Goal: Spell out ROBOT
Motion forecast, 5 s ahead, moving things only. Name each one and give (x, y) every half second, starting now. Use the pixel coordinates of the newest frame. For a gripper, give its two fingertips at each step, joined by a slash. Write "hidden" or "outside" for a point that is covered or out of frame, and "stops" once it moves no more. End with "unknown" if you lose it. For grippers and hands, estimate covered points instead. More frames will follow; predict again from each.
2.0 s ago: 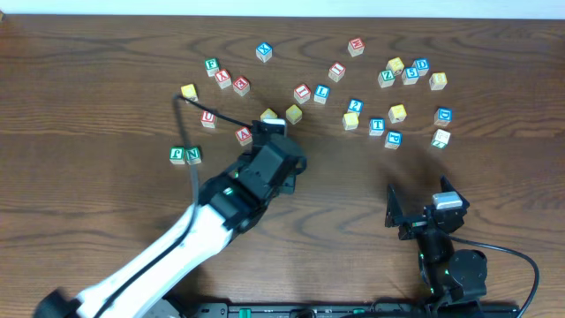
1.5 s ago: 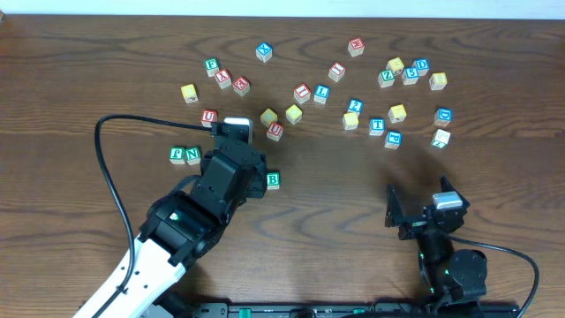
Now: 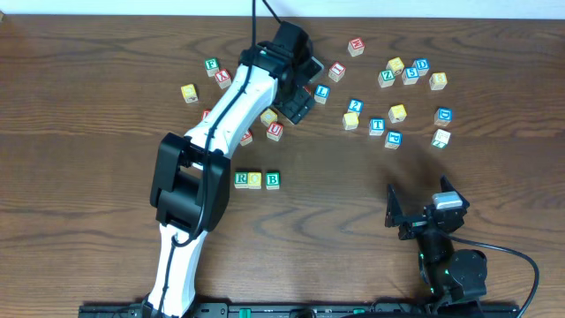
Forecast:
robot's left gripper: (279, 91)/(302, 112) (287, 107)/(306, 126) (292, 107)/(305, 120) (295, 111)/(301, 117) (298, 80)/(306, 87) (256, 93)/(268, 98) (284, 153)/(295, 156) (295, 168)/(305, 170) (289, 171)/(299, 172) (299, 179)/(309, 180) (292, 180)/(302, 181)

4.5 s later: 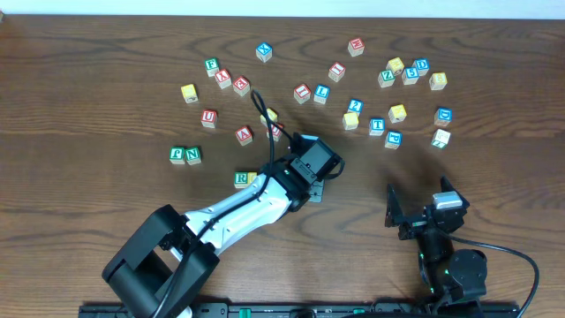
robot's left gripper: (299, 179)/(309, 180) (292, 180)/(302, 181) (286, 176)/(296, 177) (285, 178)/(295, 179) (285, 178)/(295, 179) (286, 180)/(296, 181) (283, 179)/(293, 180) stops

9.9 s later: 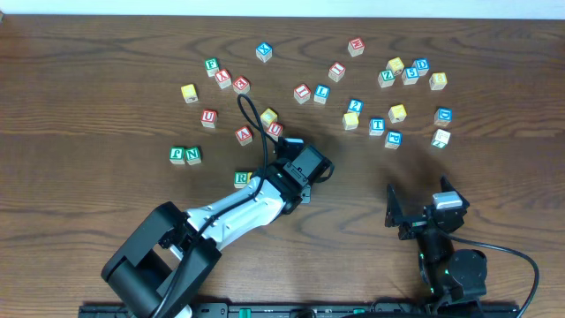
robot's left gripper: (280, 181)/(295, 182) (279, 181)/(296, 182) (284, 161)/(303, 163) (209, 151)/(239, 151) (158, 161)/(187, 153) (146, 160)/(178, 153) (158, 155)/(202, 157) stops
robot's right gripper: (391, 185)/(438, 178) (391, 185)/(438, 178) (391, 185)/(438, 178) (391, 185)/(438, 178) (392, 185)/(438, 178) (386, 187)/(432, 177) (382, 156)/(432, 132) (353, 94)/(394, 84) (362, 111)/(397, 115) (364, 123)/(397, 129) (368, 124)/(402, 127)

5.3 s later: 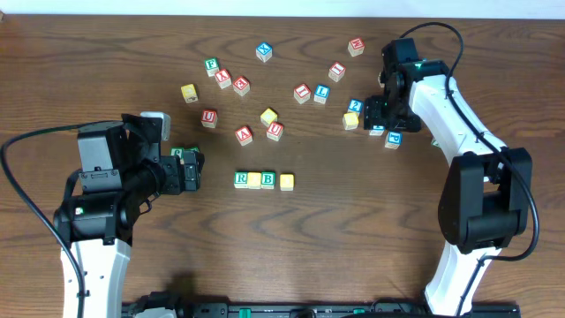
robot's right gripper: (371, 124)/(399, 126) (363, 129)/(384, 131) (360, 130)/(380, 132) (363, 127)/(381, 129) (369, 122)/(377, 123) (371, 127)/(377, 128) (370, 119)/(378, 119) (333, 159)/(341, 158) (331, 178)/(338, 179) (325, 185)/(332, 186) (316, 187)/(324, 187)

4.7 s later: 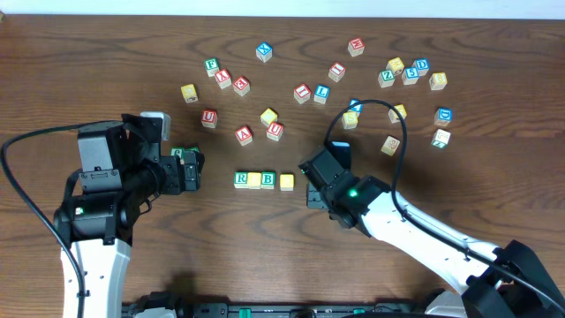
robot's right gripper: (320, 186)/(328, 186) (315, 187)/(322, 188) (309, 181)/(316, 181) (307, 181)/(314, 181) (306, 180)/(313, 180) (301, 179)/(308, 179) (307, 185)/(314, 185) (314, 185)/(321, 185) (312, 179)/(319, 180) (306, 177)/(313, 177) (299, 180)/(306, 181)

